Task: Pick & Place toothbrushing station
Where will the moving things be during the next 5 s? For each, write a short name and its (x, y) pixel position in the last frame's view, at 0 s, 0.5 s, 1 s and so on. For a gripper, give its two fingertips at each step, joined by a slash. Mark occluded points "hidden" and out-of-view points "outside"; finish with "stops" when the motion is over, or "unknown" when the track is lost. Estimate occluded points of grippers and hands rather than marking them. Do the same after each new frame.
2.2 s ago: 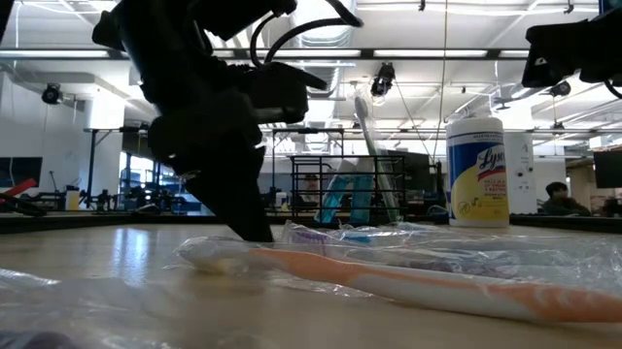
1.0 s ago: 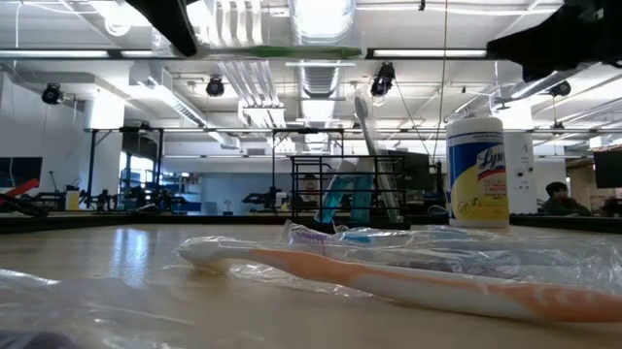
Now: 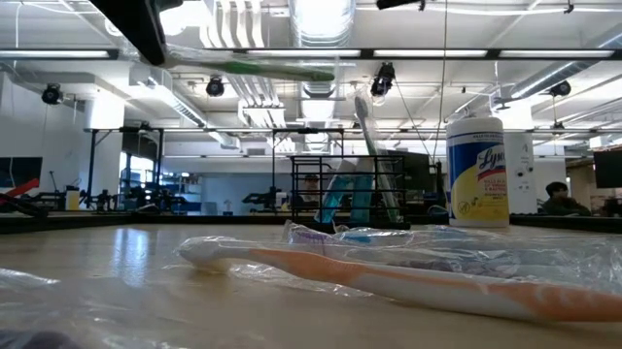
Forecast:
green toothbrush in clear wrapper: (243, 68) (247, 24) (251, 45) (258, 44) (265, 44) (269, 45) (323, 23) (393, 12) (420, 14) (418, 10) (403, 8)
robot's left gripper: (161, 58)/(159, 57) (173, 17)/(172, 16) (179, 37)/(179, 36) (192, 29)/(191, 28) (193, 35)/(192, 34) (203, 6)/outside outside outside (212, 10)/outside outside outside
robot's right gripper: outside/(377, 5) (328, 18)/(323, 17) (305, 47)/(304, 40) (300, 56)/(298, 52) (299, 55)/(298, 55) (303, 63)/(302, 63) (326, 36)/(325, 36) outside outside outside outside

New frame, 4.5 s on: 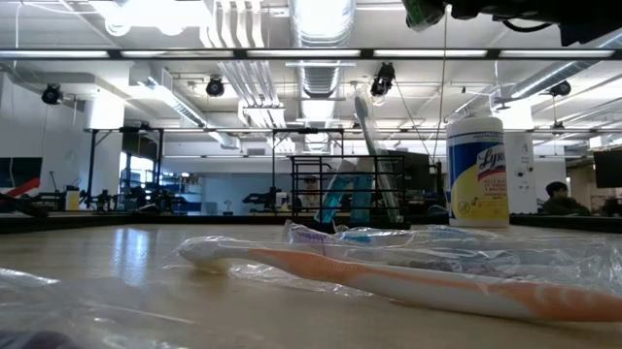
green toothbrush in clear wrapper: (418, 10) (403, 8) (381, 6) (370, 6) (336, 5) (208, 18) (162, 42) (151, 48) (148, 53) stops
robot's left gripper: outside outside outside outside outside outside (170, 11)/(169, 10) (163, 4)/(163, 4) (163, 11)/(163, 11) (162, 18)/(162, 18) (162, 18)/(162, 18)
robot's right gripper: outside outside outside outside outside outside/(437, 8) (479, 36)/(478, 36) (490, 34)/(490, 34) (497, 27)/(496, 27) (497, 26)/(496, 26) (498, 12)/(498, 13)

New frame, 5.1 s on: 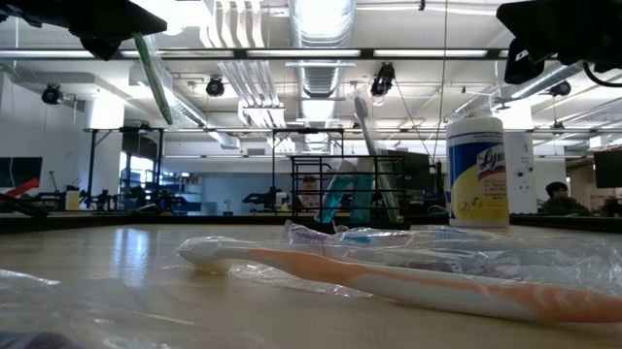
green toothbrush in clear wrapper: (147, 57) (147, 57) (148, 56) (157, 37) (241, 21) (297, 80) (309, 129) (313, 157) (307, 161) (306, 159) (301, 159)
robot's left gripper: (162, 18)/(162, 18) (162, 18)/(162, 17) (163, 18)/(162, 18) outside outside (316, 52)/(316, 51) (333, 111)/(333, 111) (336, 144)/(337, 144) (329, 156)/(332, 155) (322, 116)/(331, 105) (208, 50)/(200, 27)

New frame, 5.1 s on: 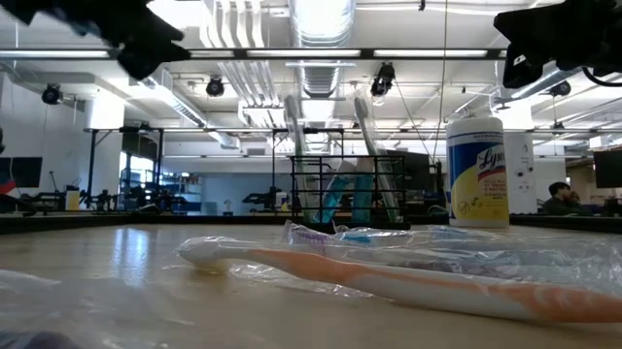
blue and white toothbrush in clear wrapper: (549, 248) (549, 248) (549, 248) (549, 248) (549, 248) (549, 248) (549, 248) (556, 206) (569, 10) (517, 12) (479, 18)
robot's left gripper: (189, 51)/(182, 34) (143, 66)/(142, 66) (135, 79)/(134, 79) (136, 73)/(135, 72) (137, 71)/(135, 69) (137, 71)/(135, 69) (137, 72)/(135, 70) (137, 73)/(135, 70) (137, 76)/(134, 74) (144, 80)/(142, 78) (168, 70)/(167, 69)
robot's right gripper: (495, 19)/(495, 19) (495, 17)/(495, 18) (481, 21)/(480, 21) (522, 59)/(522, 60) outside outside outside outside outside outside (467, 35)/(466, 36)

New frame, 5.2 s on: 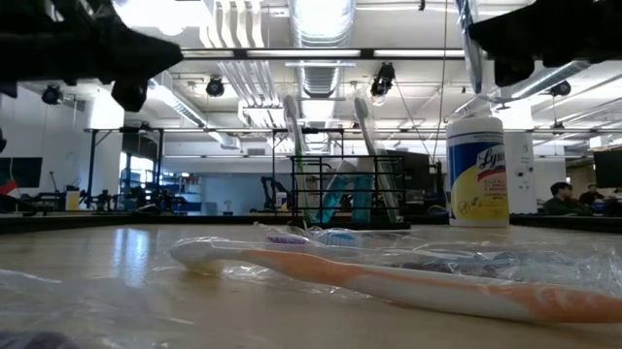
blue and white toothbrush in clear wrapper: (467, 21) (420, 18) (402, 21) (404, 21) (402, 17) (400, 14) (353, 10) (309, 20) (267, 33) (259, 46) (294, 63)
robot's left gripper: (185, 63)/(182, 57) outside outside outside outside outside outside outside outside (274, 19)/(274, 18) (306, 40)/(306, 39)
robot's right gripper: (464, 33)/(463, 34) (412, 19)/(411, 20) (402, 29)/(401, 30) (400, 30)/(400, 31) (399, 21)/(399, 22) (398, 16)/(398, 17) (399, 28)/(398, 35) outside outside (505, 15)/(505, 15) (503, 22)/(503, 22)

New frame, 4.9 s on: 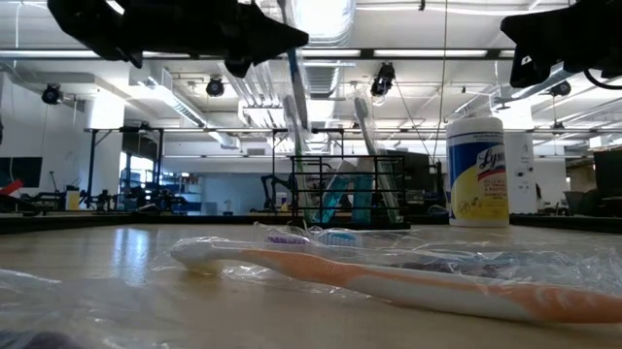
blue and white toothbrush in clear wrapper: (293, 56) (301, 91) (309, 131) (310, 142) (308, 148) (300, 152) stops
robot's left gripper: (302, 32)/(302, 31) (314, 75)/(315, 74) (323, 112)/(324, 111) (325, 122)/(326, 121) (323, 115)/(327, 100) (272, 54)/(264, 23) (169, 26)/(166, 21) (148, 87)/(148, 87) (138, 87)/(136, 86) (138, 90)/(136, 89) (137, 93)/(135, 92)
robot's right gripper: (503, 23)/(502, 23) (503, 19)/(503, 19) (503, 18)/(503, 18) (503, 20)/(503, 20) (503, 20)/(503, 20) (503, 27)/(502, 27) (502, 29)/(502, 29) (502, 31)/(502, 31) (493, 92)/(493, 92) (462, 103)/(462, 104) (426, 175)/(427, 183)

